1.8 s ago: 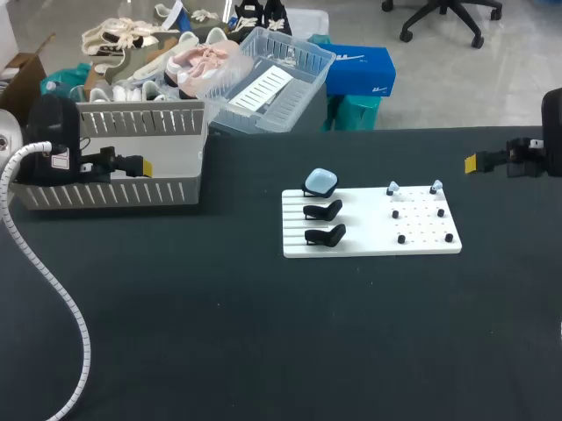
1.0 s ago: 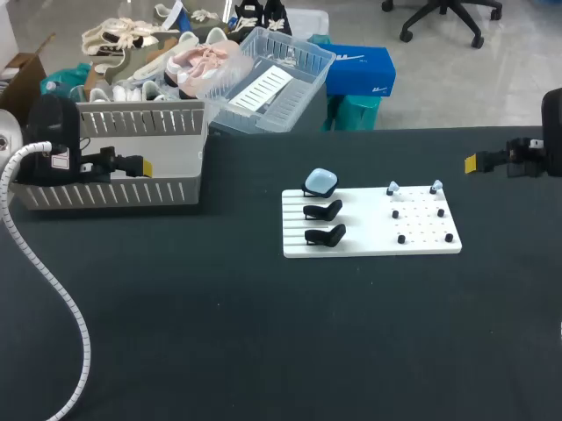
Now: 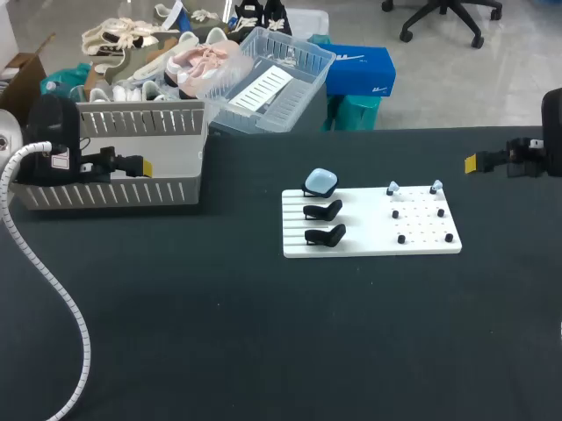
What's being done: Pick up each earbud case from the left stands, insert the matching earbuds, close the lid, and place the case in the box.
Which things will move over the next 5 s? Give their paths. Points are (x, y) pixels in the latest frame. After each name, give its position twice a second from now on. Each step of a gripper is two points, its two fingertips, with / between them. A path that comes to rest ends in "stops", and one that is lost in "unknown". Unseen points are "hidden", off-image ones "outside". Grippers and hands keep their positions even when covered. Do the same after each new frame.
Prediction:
robot's left gripper: (110, 177)/(150, 172) (114, 169)/(154, 167) (141, 141)/(172, 157) (178, 122)/(193, 153) (221, 125)/(230, 157) (249, 142)/(256, 175) (273, 149)/(279, 179) (284, 159)/(288, 182) (299, 166)/(304, 187) (306, 171)/(310, 190) (312, 175)/(315, 188)

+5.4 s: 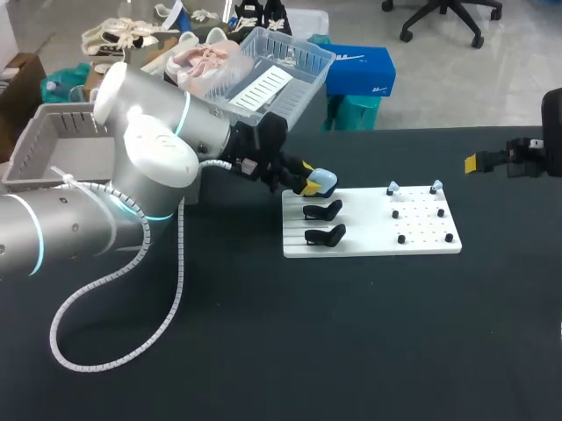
light blue earbud case: (321, 182) (321, 182) (321, 182) (321, 169) (321, 157) (323, 155) (326, 153) (328, 152) (331, 159) (336, 168) (344, 181)
robot's left gripper: (314, 178)/(317, 190) (316, 180)/(319, 191) (317, 180)/(319, 190) (318, 179)/(320, 188) (318, 159)/(319, 168) (321, 142)/(321, 152) (326, 149)/(326, 160) (325, 150)/(326, 161) (327, 160)/(327, 171) (335, 166)/(335, 176) (342, 181)/(342, 190)

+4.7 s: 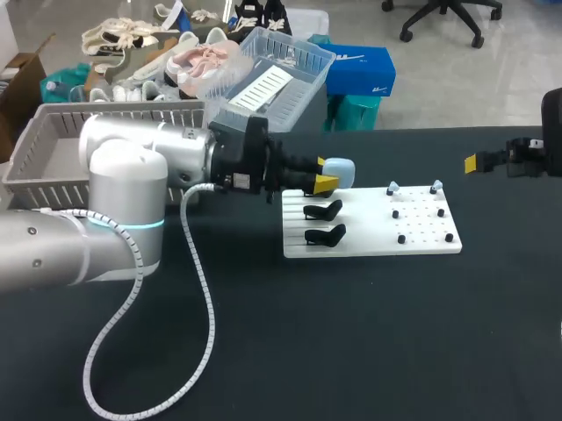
light blue earbud case: (339, 173) (347, 186) (352, 188) stops
robot's left gripper: (337, 173)/(337, 182) (345, 186)/(345, 196) (350, 189)/(350, 199) stops
robot's right gripper: (469, 168)/(508, 171) (469, 168)/(508, 171) (464, 173)/(502, 173) (431, 188)/(469, 179) (393, 204)/(431, 190) (373, 208)/(410, 195) (368, 204)/(406, 193) (365, 201)/(402, 191) (364, 198)/(401, 188) stops

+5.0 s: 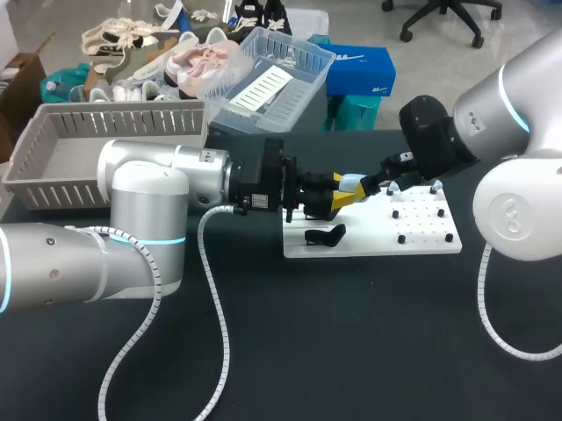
robot's right gripper: (362, 195)/(400, 186) (362, 189)/(400, 181) (368, 171)/(405, 159) (414, 183)/(456, 164) (426, 194)/(462, 176) (434, 191)/(456, 179) (437, 193)/(456, 182) (434, 193)/(452, 183) (432, 193)/(448, 184) (434, 192)/(447, 185) (438, 191)/(444, 187)

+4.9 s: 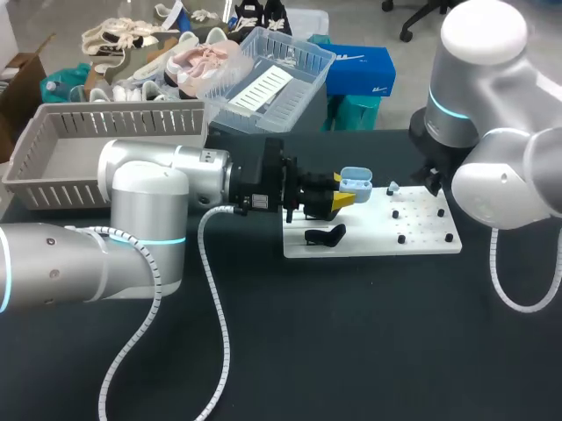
robot's right gripper: (436, 191)/(446, 186) (438, 191)/(444, 187) (435, 184)/(441, 180) (434, 163)/(440, 159) (424, 154)/(431, 149) (405, 170)/(411, 165) (404, 167)/(409, 162) (403, 167)/(410, 163) (400, 178)/(408, 174) (401, 180)/(409, 176) (395, 164)/(404, 162)

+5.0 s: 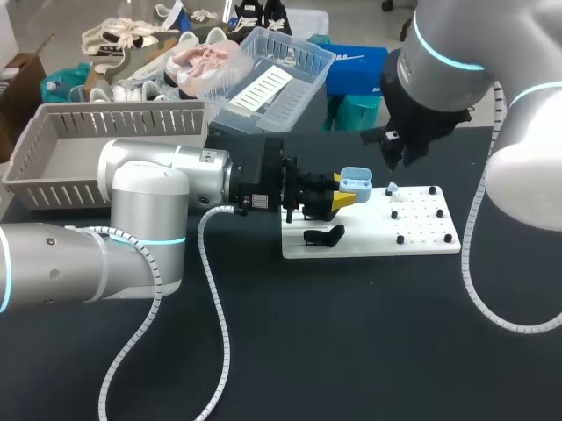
light blue earbud: hidden hidden (387, 150) (400, 151) (388, 154) (390, 156) (384, 156) (372, 162) (366, 170) (369, 175) (369, 178)
robot's right gripper: (395, 164)/(404, 162) (385, 159)/(394, 156) (381, 156)/(389, 153) (398, 156)/(408, 154) (385, 158)/(395, 157) (387, 161)/(396, 160) (384, 158)/(394, 159) (369, 166)/(378, 166) (364, 173)/(374, 172) (368, 178)/(377, 178) (369, 181)/(378, 180)

